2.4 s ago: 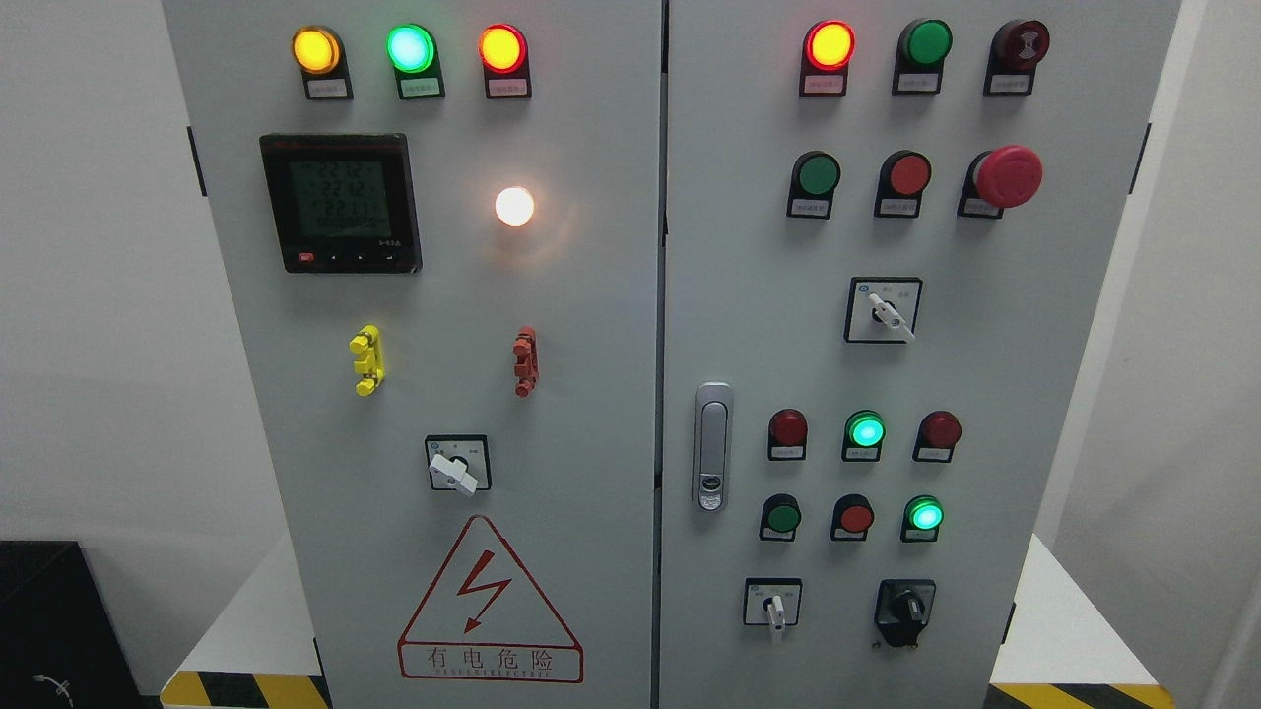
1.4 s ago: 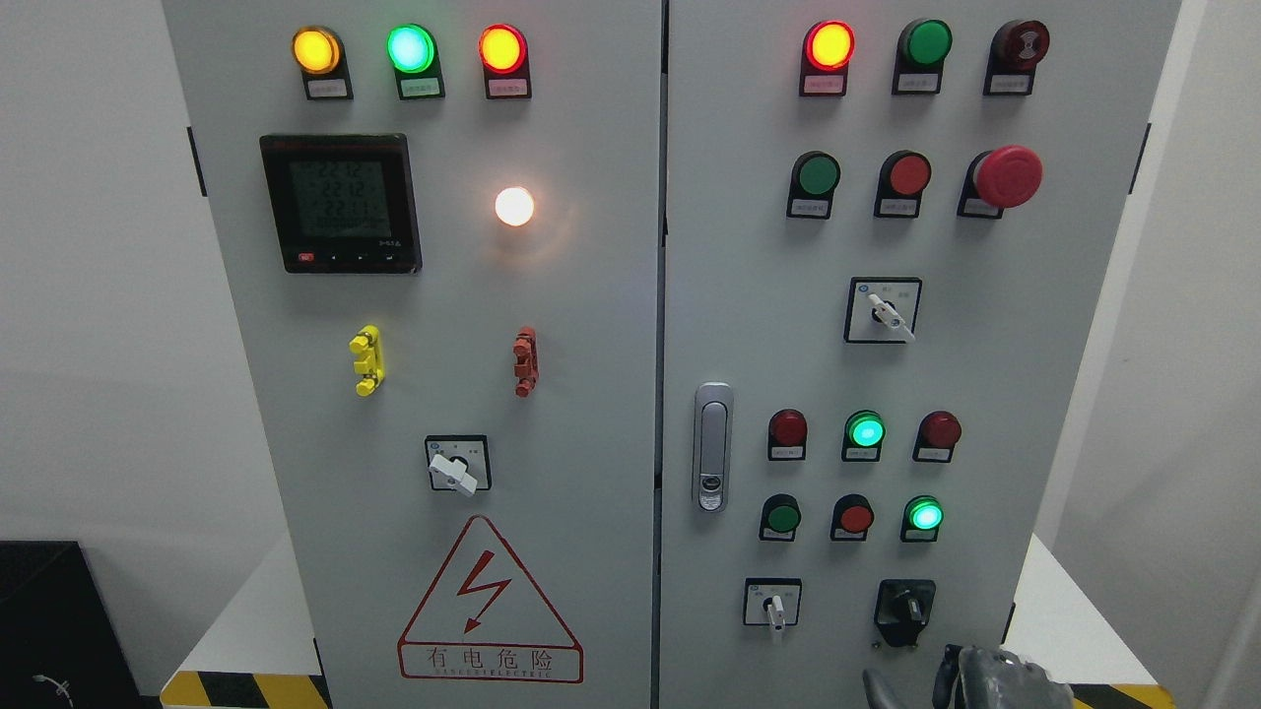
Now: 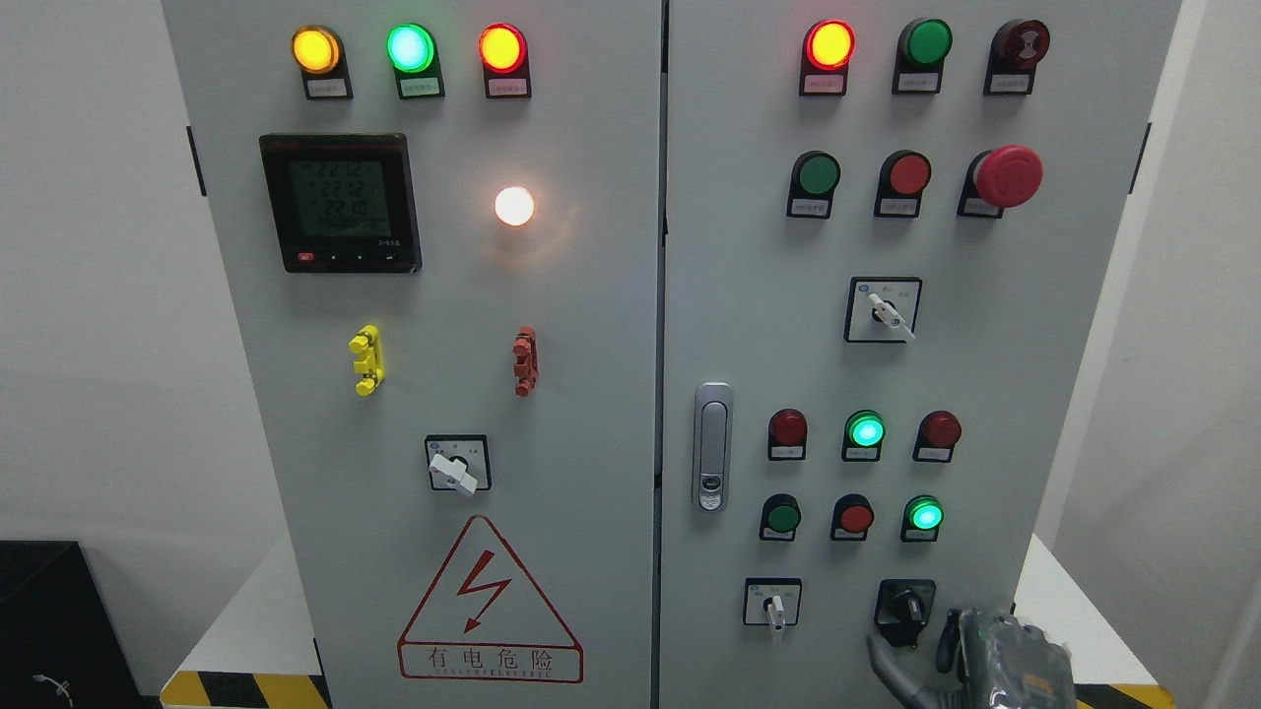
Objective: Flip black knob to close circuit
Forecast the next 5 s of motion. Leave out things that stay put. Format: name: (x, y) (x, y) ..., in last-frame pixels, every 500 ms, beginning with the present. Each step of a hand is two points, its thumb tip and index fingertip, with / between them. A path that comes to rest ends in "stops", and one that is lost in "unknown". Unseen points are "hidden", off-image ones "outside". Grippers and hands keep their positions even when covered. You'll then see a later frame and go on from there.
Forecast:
right robot hand: (871, 636)/(942, 666) (880, 634)/(949, 659) (884, 633)/(956, 658) (889, 632)/(964, 656) (892, 631)/(967, 654) (896, 631)/(971, 653) (902, 631)/(976, 652) (910, 634)/(984, 653) stops

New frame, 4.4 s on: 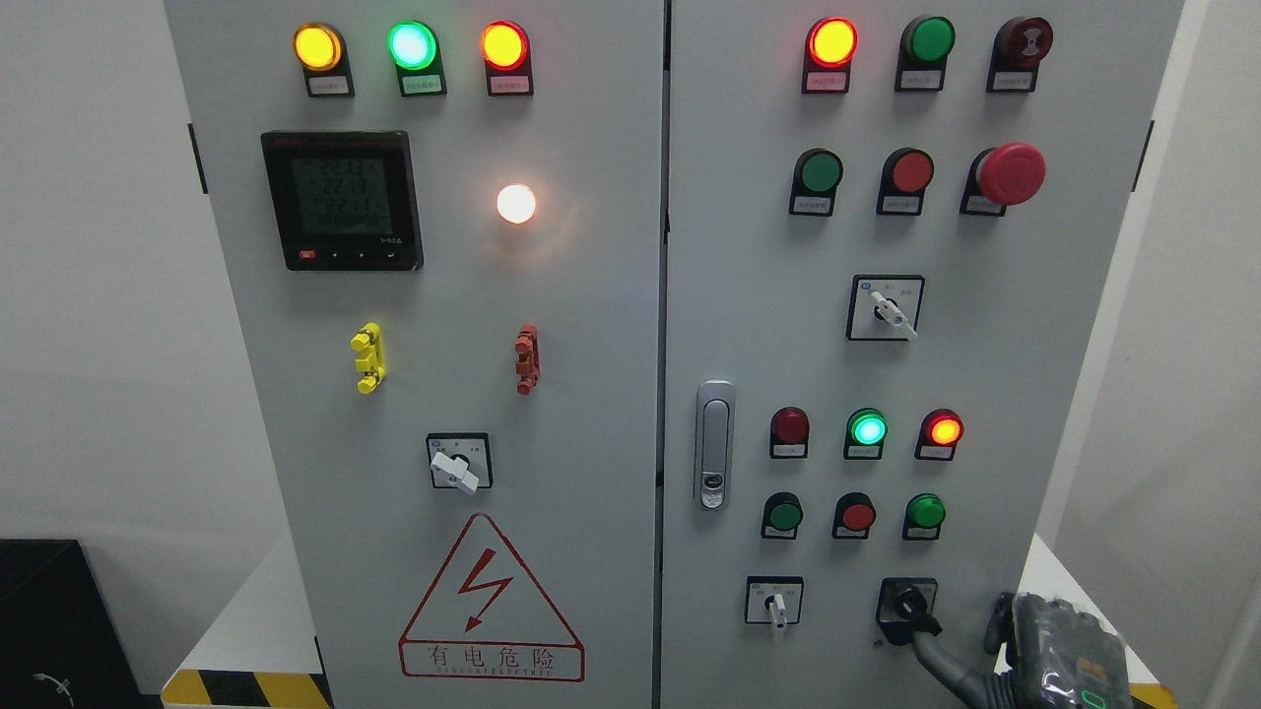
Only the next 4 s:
right robot hand: (918, 636)/(989, 650) (916, 634)/(989, 644) (907, 629)/(981, 644) (898, 624)/(973, 644) (886, 628)/(956, 653) (877, 645)/(939, 659) (877, 674)/(926, 664) (879, 707)/(910, 689) (883, 707)/(904, 705)

